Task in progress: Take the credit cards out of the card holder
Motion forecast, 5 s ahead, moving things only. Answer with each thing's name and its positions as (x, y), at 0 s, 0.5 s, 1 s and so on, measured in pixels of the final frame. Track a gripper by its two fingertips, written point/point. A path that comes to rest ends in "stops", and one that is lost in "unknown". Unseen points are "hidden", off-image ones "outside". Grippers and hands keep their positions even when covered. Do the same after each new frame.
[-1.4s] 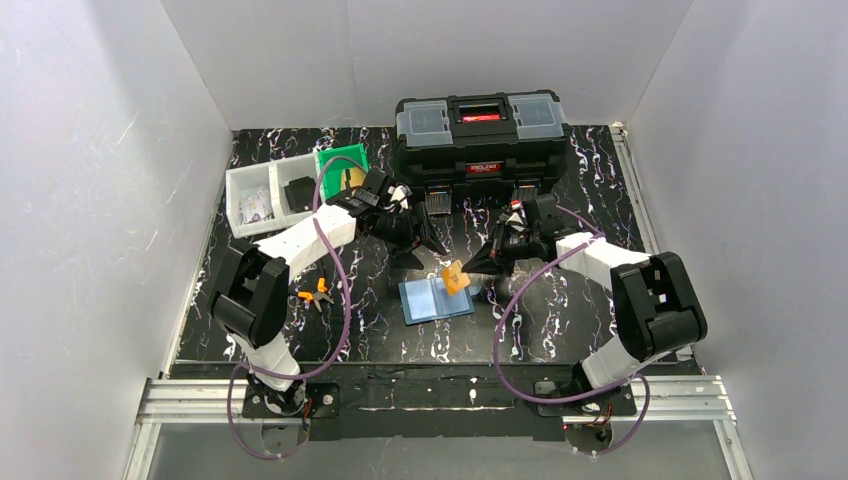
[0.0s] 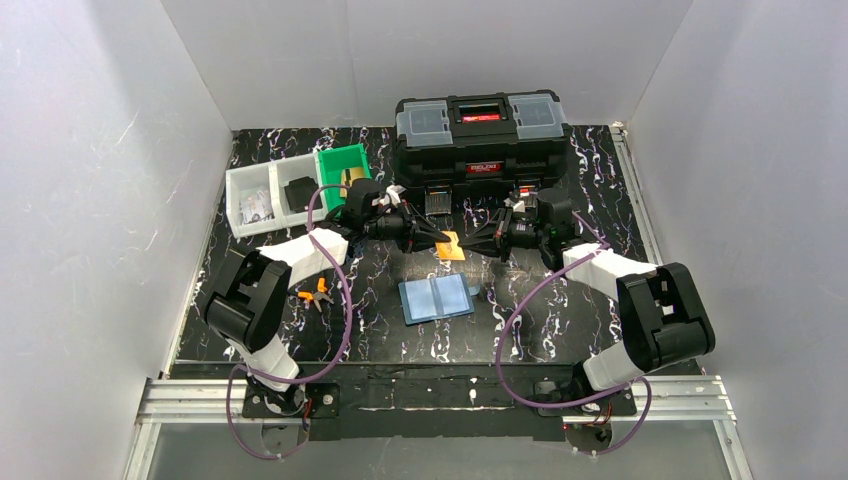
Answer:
orange credit card: (450, 247) (417, 230) (375, 208) (352, 194) stops
robot's left gripper: (450, 240)/(451, 239) (441, 243)/(442, 242) (373, 197)/(375, 196) (339, 181)/(341, 180) (347, 175)/(349, 174) (345, 172)/(355, 167) (339, 178)/(352, 171) (366, 261)/(382, 254) (393, 302)/(411, 294) (394, 311)/(412, 303) (400, 311)/(417, 303)
robot's right gripper: (458, 242)/(458, 242) (459, 229)/(472, 253) (469, 245)/(490, 265) (478, 253)/(502, 272) (482, 258)/(507, 276) (482, 259)/(508, 276) (482, 262)/(508, 278) (472, 271)/(498, 284) (462, 282)/(489, 291) (478, 286)/(481, 287) (480, 288)/(480, 288)

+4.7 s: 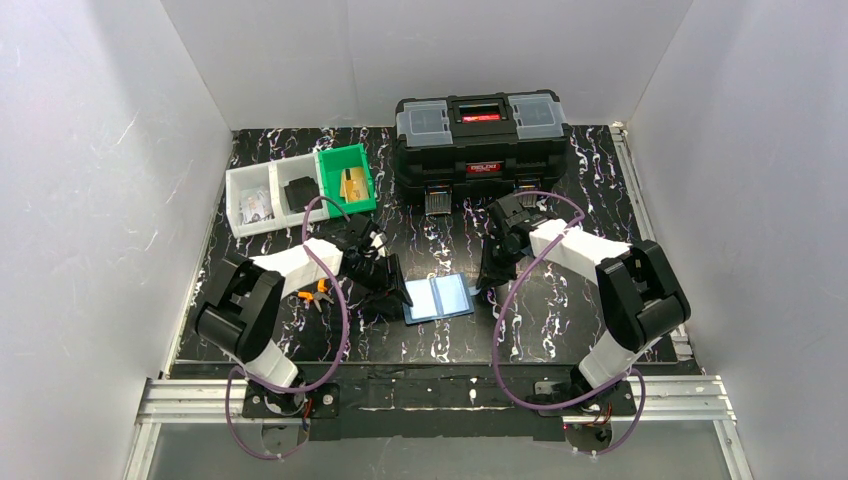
blue card holder: (436, 298) (435, 298) (436, 297) (441, 295) (449, 294) stops
robot's left gripper: (394, 312)/(412, 304) (401, 311)/(417, 302) (404, 302)/(421, 294) (415, 288)/(432, 280) (436, 286)/(454, 276) (440, 291)/(462, 276) (443, 289)/(448, 286) (443, 290)/(445, 289) (439, 291)/(440, 291) (429, 281)/(431, 280) (419, 259)/(424, 258)
robot's right gripper: (478, 286)/(481, 287) (480, 289)/(480, 289) (480, 290)/(480, 290) (475, 288)/(475, 288) (473, 288)/(473, 288) (471, 287)/(471, 287) (471, 286)/(471, 286) (461, 288)/(461, 288) (450, 285)/(457, 288) (444, 281)/(457, 288) (437, 260)/(453, 268)

